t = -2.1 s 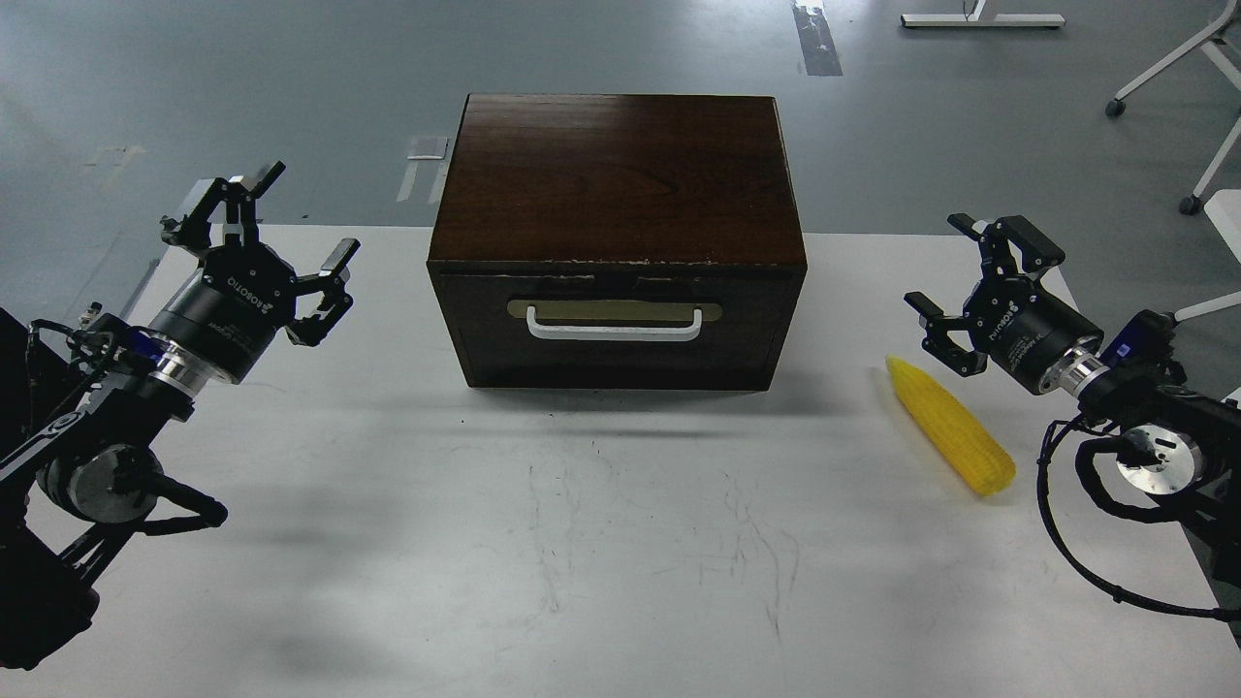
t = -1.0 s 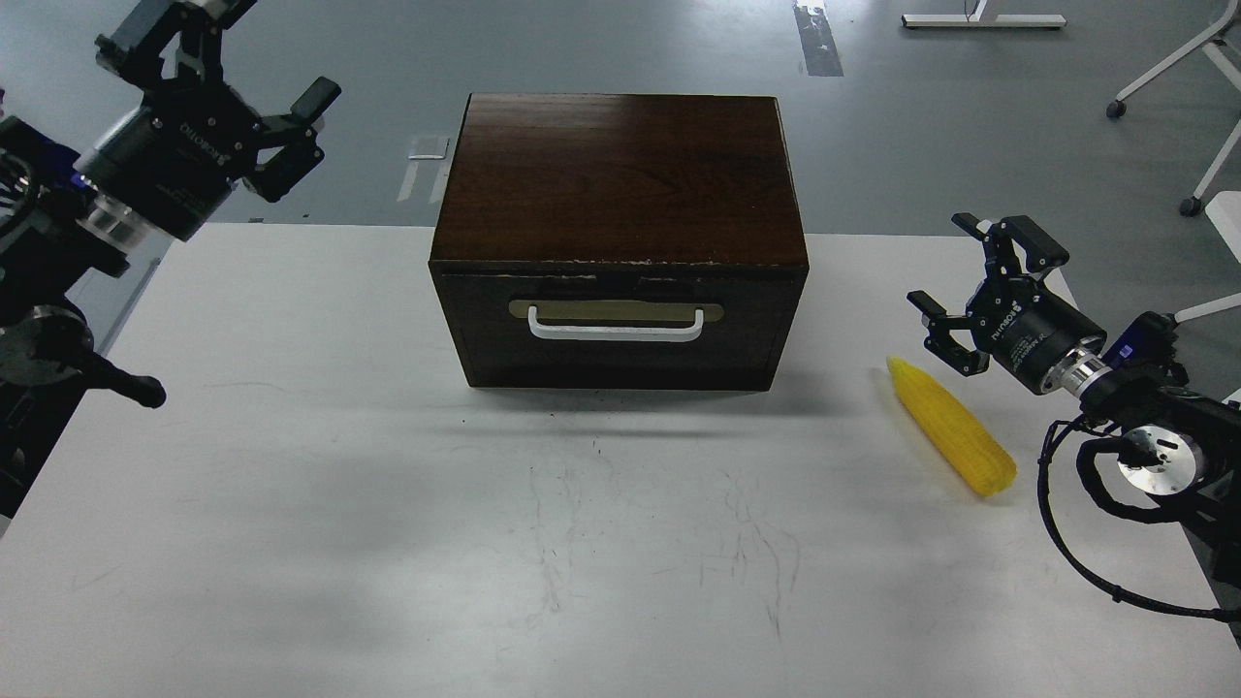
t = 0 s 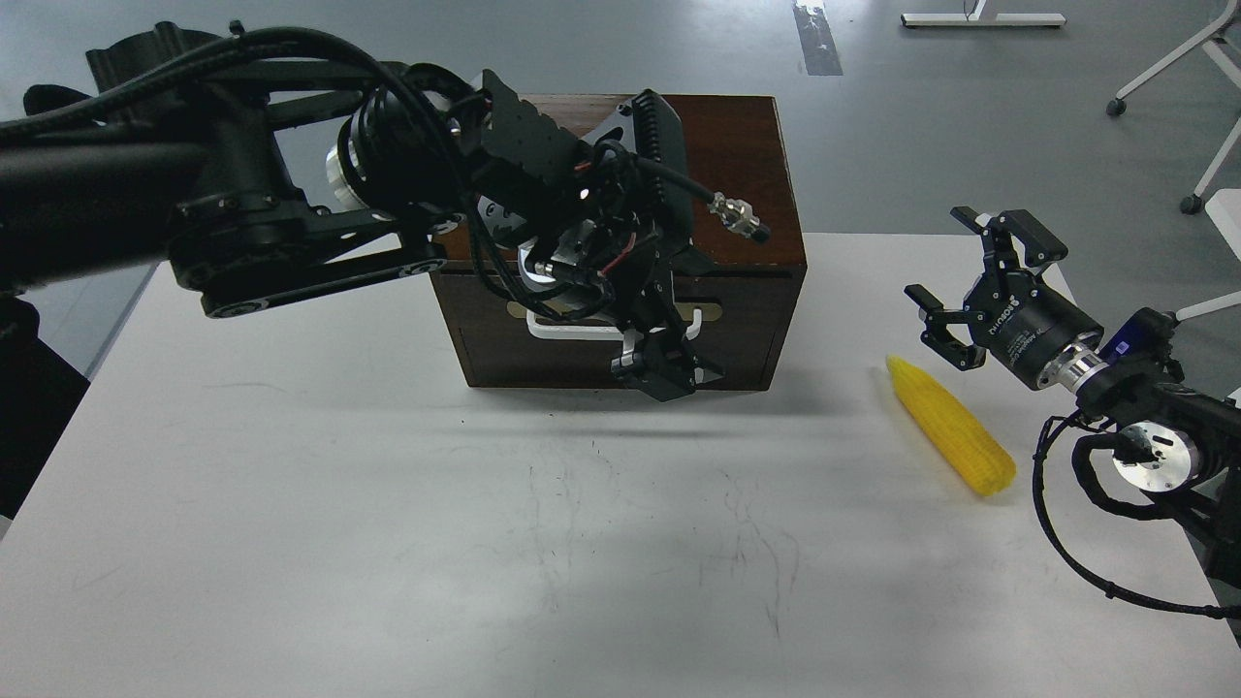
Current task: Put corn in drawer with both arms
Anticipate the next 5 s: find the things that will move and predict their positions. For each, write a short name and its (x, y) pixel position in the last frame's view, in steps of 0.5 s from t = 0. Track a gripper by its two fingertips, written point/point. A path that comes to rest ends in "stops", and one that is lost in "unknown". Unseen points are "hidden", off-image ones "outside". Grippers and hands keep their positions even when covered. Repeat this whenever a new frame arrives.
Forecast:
wooden drawer with white handle: (615, 304) (615, 304) (615, 304) (615, 304) (615, 304) (614, 313) (613, 328) (612, 346) (611, 358) stops
robot's left gripper: (713, 373)/(704, 276) (676, 380)/(679, 287) (642, 396)/(645, 308) (622, 393)/(623, 307) (617, 398)/(617, 313) (610, 420)/(614, 335) (623, 472)/(637, 384) (618, 519)/(641, 426) (609, 538)/(634, 444) (613, 519)/(637, 424) (703, 456)/(706, 343)
robot's right gripper: (958, 212)/(912, 284) (962, 212)/(916, 284) (963, 213)/(918, 285) (963, 220)/(918, 291) (963, 226)/(918, 297) (964, 227)/(919, 297) (964, 233)/(919, 303) stops

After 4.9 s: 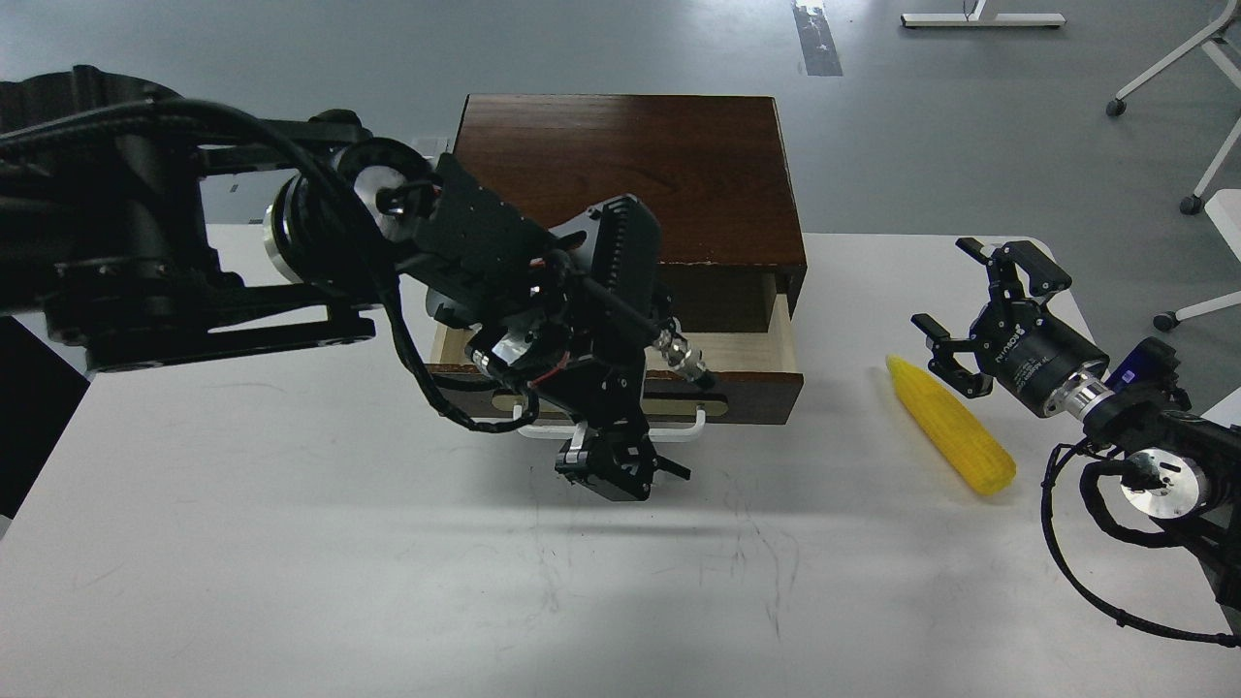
yellow corn cob: (952, 427) (952, 427) (952, 427) (952, 427) (952, 427) (952, 427) (949, 381) (939, 262) (780, 177) (596, 264) (619, 306)
robot's left gripper: (676, 466)/(687, 357) (724, 135)/(691, 180) (329, 21)/(383, 116) (276, 112)/(345, 189) (275, 118)/(346, 193) (280, 128)/(350, 202) (274, 132)/(344, 205) (273, 131)/(343, 206) (271, 124)/(343, 199) (263, 122)/(335, 197) (262, 121)/(334, 196)
robot's right gripper: (964, 242)/(920, 313) (969, 252)/(925, 322) (981, 252)/(937, 321) (999, 207)/(993, 277) (980, 390)/(1039, 395) (944, 430)/(998, 425) (955, 446)/(958, 446) (945, 309)/(949, 308) (773, 196)/(776, 193) (645, 296)/(647, 290) (665, 346)/(674, 306)

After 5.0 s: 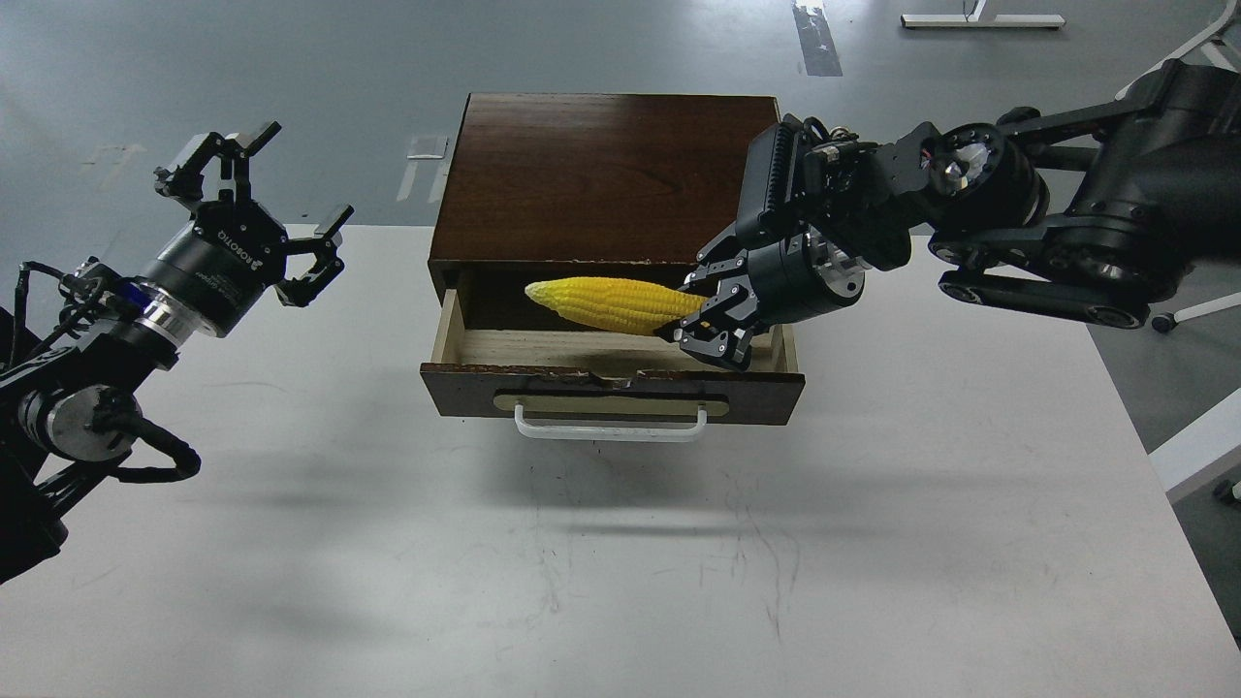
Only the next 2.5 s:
yellow corn cob: (619, 304) (640, 337) (647, 351) stops
robot's right gripper: (664, 344)/(673, 306) (671, 364)/(683, 311) (663, 355)/(677, 297) (669, 80)/(730, 73) (947, 47)/(913, 132) unknown

